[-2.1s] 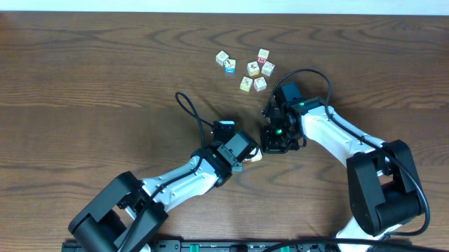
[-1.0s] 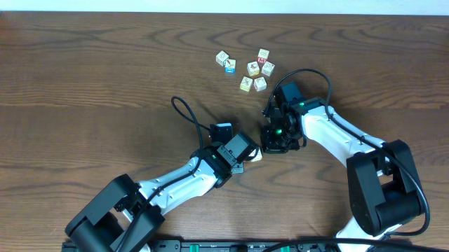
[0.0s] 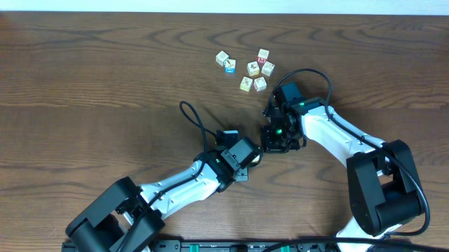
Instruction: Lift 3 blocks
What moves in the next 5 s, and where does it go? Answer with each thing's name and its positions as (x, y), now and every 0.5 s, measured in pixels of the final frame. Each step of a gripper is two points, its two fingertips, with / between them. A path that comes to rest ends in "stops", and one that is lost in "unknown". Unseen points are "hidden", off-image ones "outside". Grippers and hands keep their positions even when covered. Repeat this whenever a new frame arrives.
robot's left gripper: (224, 167)/(239, 166) (223, 167)/(239, 167) (208, 171)/(225, 171) (212, 167)/(213, 167) (219, 162)/(220, 162) (220, 162)/(221, 162) (216, 158)/(217, 157) (221, 154)/(222, 154) (220, 153)/(221, 153) (211, 147)/(212, 146) (211, 147)/(212, 147)
robot's right gripper: (262, 150)/(264, 150) (263, 150)/(265, 150) (264, 150)/(265, 150) (272, 154)/(272, 154) (269, 155)/(270, 155) (264, 156)/(265, 156) (264, 156)/(264, 156) (261, 156)/(261, 156) (261, 157)/(261, 157) (262, 157)/(262, 157) (261, 161)/(261, 161)

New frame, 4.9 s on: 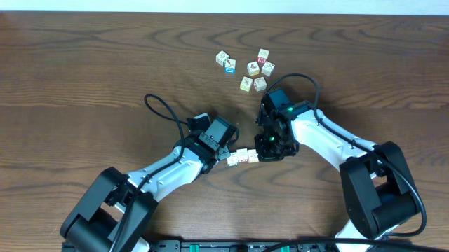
robot's left gripper: (211, 147)/(212, 147) (211, 147)/(212, 147) (205, 144)/(206, 144) (201, 143)/(202, 143) (201, 143)/(203, 142) (180, 129)/(181, 129) (160, 118)/(161, 117) (160, 120)/(161, 119) (160, 120)/(161, 119) (160, 123)/(161, 123) (164, 124)/(165, 124)
robot's right gripper: (261, 160)/(261, 160) (260, 160)/(260, 160) (265, 159)/(265, 159) (259, 154)/(260, 154) (257, 155)/(258, 155) (259, 140)/(260, 140) (242, 141)/(242, 140) (240, 146)/(240, 146) (241, 147)/(241, 147) (251, 139)/(251, 139) (273, 145)/(273, 145)

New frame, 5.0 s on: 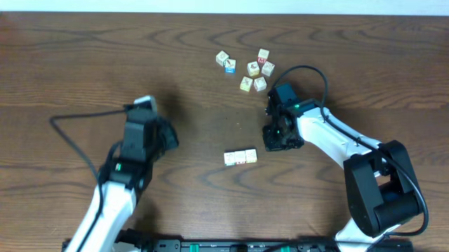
robot's left gripper: (164, 124)/(165, 124) (173, 154)/(174, 154) (188, 159)/(189, 159) (198, 163)/(199, 163) (203, 157)/(204, 157) (212, 158)/(213, 158) (215, 159)/(216, 159) (217, 162)/(218, 162) (217, 163)/(218, 163) stops
robot's right gripper: (273, 145)/(273, 145) (259, 148)/(259, 148) (256, 156)/(256, 156) (254, 158)/(254, 158) (253, 159)/(253, 159) (249, 158)/(249, 158) (249, 158)/(249, 158) (253, 160)/(253, 160) (251, 160)/(251, 160) stops

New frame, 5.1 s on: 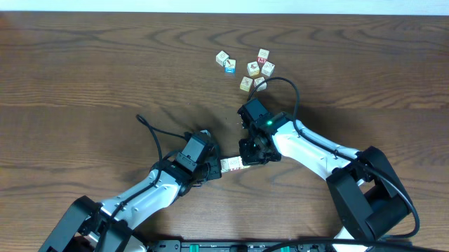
robot's left gripper: (215, 166)/(216, 166) (216, 165)/(217, 165) (216, 165)/(217, 165) (216, 165)/(217, 164) (217, 166)/(218, 166) (218, 162)/(219, 162) (219, 161)/(220, 161) (219, 159)/(220, 159) (219, 158)/(220, 158) stops

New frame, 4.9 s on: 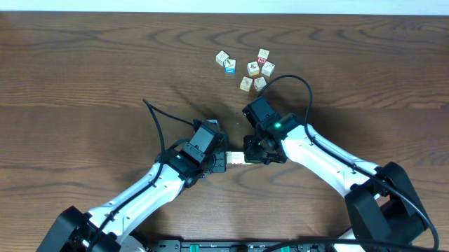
white block with blue side: (227, 158) (225, 156) (226, 154) (226, 153) (227, 152) (227, 151) (227, 150) stops
white block with red side: (237, 158) (236, 156) (237, 155) (238, 154) (238, 152) (239, 151) (239, 150) (239, 148) stops
white block with yellow side: (248, 158) (248, 156) (248, 155) (249, 154) (249, 152) (250, 151) (250, 150) (250, 148) stops
robot's left gripper: (218, 156)/(219, 156) (218, 154)/(219, 154) (219, 152)/(219, 152) (218, 152)/(219, 152) (218, 152)/(219, 152) (220, 150)/(221, 150) (220, 149)/(221, 149) stops
robot's right gripper: (251, 157)/(251, 157) (251, 154)/(251, 154) (251, 153)/(251, 153) (251, 152)/(251, 152) (251, 151)/(251, 151) (253, 149)/(253, 149) (253, 148)/(253, 148) (253, 146)/(253, 146) stops

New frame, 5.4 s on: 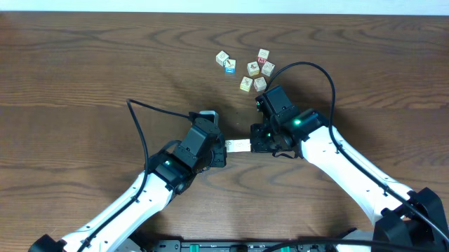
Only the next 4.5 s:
robot's right gripper: (254, 143)/(254, 143) (254, 141)/(254, 141) (254, 138)/(254, 138) (254, 138)/(254, 138) (255, 138)/(255, 138) (255, 138)/(255, 138) (255, 138)/(255, 138) (255, 135)/(255, 135) stops

